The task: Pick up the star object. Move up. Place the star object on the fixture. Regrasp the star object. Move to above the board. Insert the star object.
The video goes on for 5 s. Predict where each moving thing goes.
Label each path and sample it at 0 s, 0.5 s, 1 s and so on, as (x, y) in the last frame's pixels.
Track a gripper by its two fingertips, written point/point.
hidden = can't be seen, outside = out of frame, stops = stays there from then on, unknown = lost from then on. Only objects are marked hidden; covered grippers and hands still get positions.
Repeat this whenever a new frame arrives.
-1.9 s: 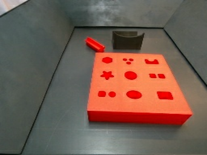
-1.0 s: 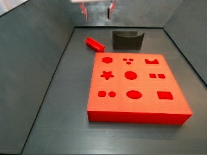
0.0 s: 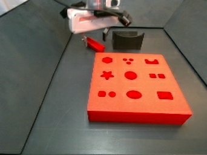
red star-shaped peg: (95, 45) (95, 45) (95, 45) (95, 45) (96, 37) (96, 29) (97, 20) (98, 11) (104, 10) (114, 13) (123, 13)
gripper: (103, 42)/(87, 47) (99, 46)/(90, 48) (97, 47)/(90, 49) (97, 46)/(90, 48) (97, 39)/(90, 41) (98, 30)/(90, 32) (97, 17)/(89, 19) (98, 5)/(89, 7) (108, 14)/(99, 15) (119, 17)/(110, 18) (129, 15)/(119, 15)

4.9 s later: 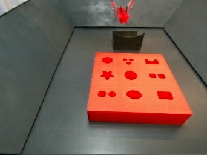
red star-shaped peg: (123, 15) (126, 6) (129, 0) (129, 4) (128, 18) (128, 25) (128, 30) (127, 34) stops
gripper: (127, 18)/(117, 18) (134, 2)/(125, 3) (134, 2)/(125, 2) (133, 8)/(124, 8) (132, 24)/(123, 24) (131, 37)/(123, 37) (137, 36)/(119, 36) (140, 23)/(121, 24) (143, 13)/(122, 13) (148, 1)/outside (148, 2)/outside

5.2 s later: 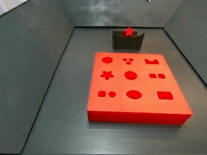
red star-shaped peg: (127, 34) (127, 34) (127, 34) (127, 34) (127, 34) (127, 34) (127, 34) (127, 33) (127, 33) (127, 21) (127, 6)
gripper: (148, 2)/outside (146, 0)/outside outside outside outside (140, 12)/(119, 12) (138, 25)/(118, 26) (137, 32)/(118, 33) (133, 32)/(122, 33) (132, 22)/(123, 22) (132, 5)/(123, 5)

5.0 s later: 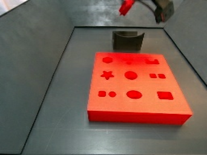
red star-shaped peg: (127, 6) (122, 0) hidden hidden hidden hidden (105, 1) (104, 7) (108, 26) (116, 45) (115, 50)
gripper: (132, 5)/(123, 5) outside outside outside outside outside outside outside (120, 16)/(102, 15) (126, 37)/(111, 35) (125, 45)/(111, 42)

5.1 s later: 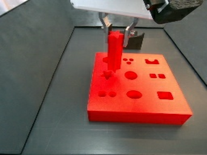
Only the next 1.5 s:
red star-shaped peg: (115, 51) (113, 55) (110, 59) (109, 60)
gripper: (125, 45)/(110, 43) (123, 49)/(109, 46) (120, 53)/(107, 50) (120, 55)/(106, 51)

